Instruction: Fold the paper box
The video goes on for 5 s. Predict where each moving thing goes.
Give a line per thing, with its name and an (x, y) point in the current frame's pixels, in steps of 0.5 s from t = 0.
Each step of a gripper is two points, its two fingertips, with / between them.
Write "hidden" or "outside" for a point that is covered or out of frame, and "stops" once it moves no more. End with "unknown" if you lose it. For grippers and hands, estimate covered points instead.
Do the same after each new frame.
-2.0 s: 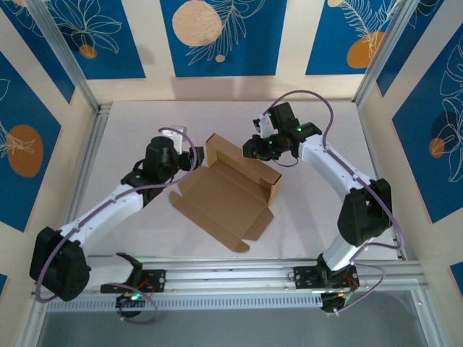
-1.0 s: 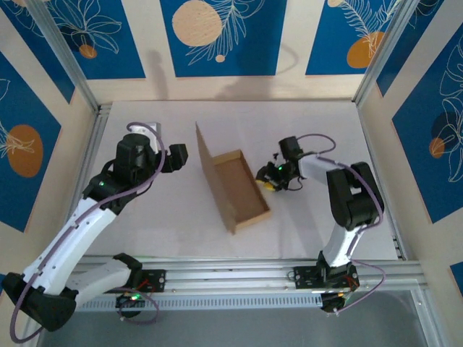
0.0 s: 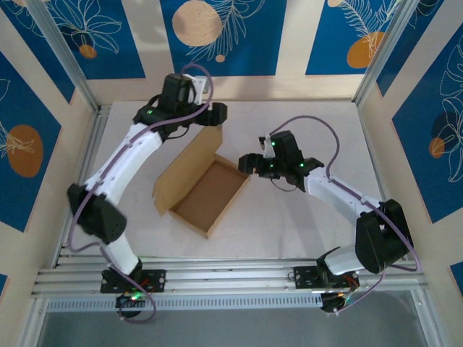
brown cardboard box: (202, 185) (202, 185) (201, 184) (202, 181) (207, 174) (213, 167) (217, 164) (221, 164) (224, 163) (229, 168) (234, 171)
robot's left gripper: (203, 108)/(224, 111) (133, 165)/(159, 165) (139, 200)/(161, 199) (146, 193)/(165, 189) (163, 170)/(170, 169) (174, 152)/(176, 152) (180, 148)/(180, 148) (186, 148)/(186, 148) (188, 147)/(189, 147) (194, 152)/(195, 152) (196, 158)/(197, 158)
robot's right gripper: (239, 165)/(254, 167) (232, 138)/(243, 120) (214, 137)/(213, 118) (219, 139)/(219, 138) (240, 139)/(241, 138) (250, 138)/(251, 138) (255, 142)/(256, 142) (259, 136)/(260, 136) (262, 139)/(263, 139) (268, 144)/(269, 145) (271, 151)/(272, 151)

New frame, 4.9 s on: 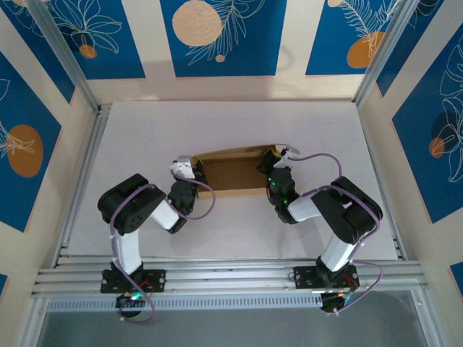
brown cardboard box: (233, 171) (237, 169) (237, 166) (236, 162) (232, 161) (228, 159) (228, 158) (225, 159) (223, 159) stops
robot's left gripper: (196, 158)/(197, 158) (197, 160)/(198, 160) (199, 159)/(199, 159) (200, 159)/(202, 159) (197, 176)/(215, 182) (213, 188)/(225, 196) (206, 191)/(218, 197) (171, 163)/(187, 158) (194, 163)/(199, 160) (194, 165)/(198, 162) (187, 173)/(195, 166)
robot's right gripper: (271, 150)/(272, 150) (267, 166)/(277, 168) (279, 155)/(287, 157) (241, 126)/(248, 127) (241, 153)/(248, 155) (242, 161)/(249, 163) (240, 159)/(249, 161) (222, 150)/(231, 152) (216, 155)/(223, 156) (215, 157)/(222, 158) (213, 158)/(219, 159)

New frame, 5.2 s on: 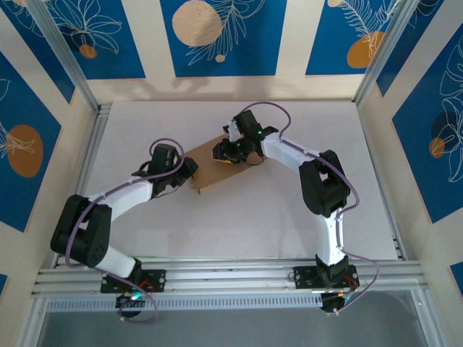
brown cardboard box: (221, 161) (221, 163) (222, 165) (229, 164) (231, 163) (230, 162) (226, 163) (223, 165) (220, 165) (218, 166) (215, 163)
robot's left gripper: (189, 173)/(196, 167) (196, 172)/(197, 169) (188, 176)/(192, 172) (183, 178)/(195, 168) (191, 169)/(197, 165) (190, 165)/(192, 164) (190, 162)/(191, 161) (187, 160)/(188, 160) (188, 160)/(188, 159) (186, 158)/(186, 158) (176, 163)/(186, 158)
robot's right gripper: (213, 159)/(219, 160) (211, 161)/(217, 163) (209, 167)/(215, 168) (226, 141)/(238, 145) (245, 135)/(258, 139) (252, 150)/(264, 158) (249, 150)/(260, 161) (248, 156)/(259, 168) (252, 155)/(265, 167) (246, 153)/(254, 164) (247, 157)/(251, 165)

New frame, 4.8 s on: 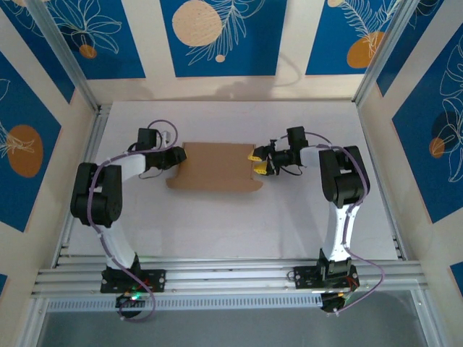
brown cardboard box: (216, 166) (213, 158) (213, 158) (210, 153) (210, 147) (211, 148) (214, 171) (220, 179) (225, 187) stops
robot's left gripper: (181, 160)/(187, 157) (167, 150)/(182, 150) (204, 161)/(213, 187) (209, 156)/(209, 173) (209, 153)/(208, 164) (207, 145)/(208, 159) (212, 169)/(211, 185) (222, 183)/(222, 198) (227, 179)/(227, 192) stops
robot's right gripper: (248, 158)/(252, 167) (248, 152)/(251, 160) (249, 154)/(251, 162) (248, 151)/(249, 159) (249, 147)/(250, 159) (268, 138)/(276, 152) (272, 154)/(285, 152) (274, 180)/(286, 168) (270, 181)/(278, 171) (270, 176)/(275, 170) (268, 173)/(269, 173)

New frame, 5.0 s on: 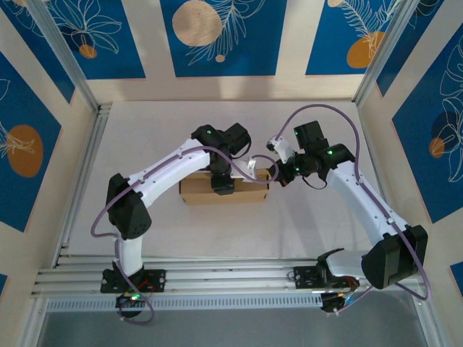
brown cardboard box: (224, 187) (223, 184) (224, 183) (226, 182) (228, 180) stops
robot's left gripper: (226, 179)/(227, 190) (225, 176)/(228, 189) (227, 174)/(230, 187) (228, 170)/(231, 184) (227, 165)/(232, 184) (213, 144)/(227, 164) (170, 165)/(185, 175) (180, 172)/(183, 175) (187, 174)/(187, 174) (190, 168)/(190, 168) (192, 167)/(192, 167)
robot's right gripper: (269, 173)/(269, 173) (266, 167)/(267, 167) (270, 168)/(270, 168) (271, 166)/(272, 166) stops

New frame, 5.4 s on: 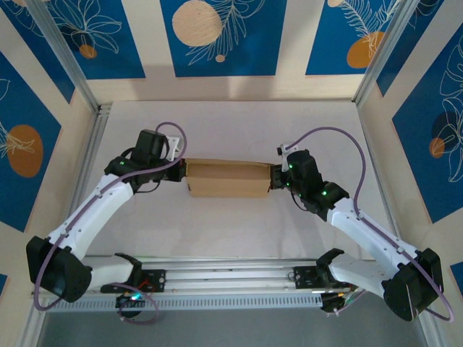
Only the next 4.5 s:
robot's left gripper: (184, 168)/(184, 168) (185, 172)/(185, 172) (184, 173)/(184, 173) (182, 171)/(182, 171) (181, 170)/(181, 170) (181, 170)/(181, 170) (181, 170)/(181, 170) (171, 174)/(184, 176) (174, 174)/(189, 176) (171, 162)/(185, 159)
robot's right gripper: (273, 168)/(274, 167) (273, 168)/(273, 168) (273, 168)/(273, 168) (264, 174)/(273, 173) (264, 171)/(280, 170) (263, 160)/(273, 165) (259, 168)/(268, 172) (260, 168)/(266, 170) stops

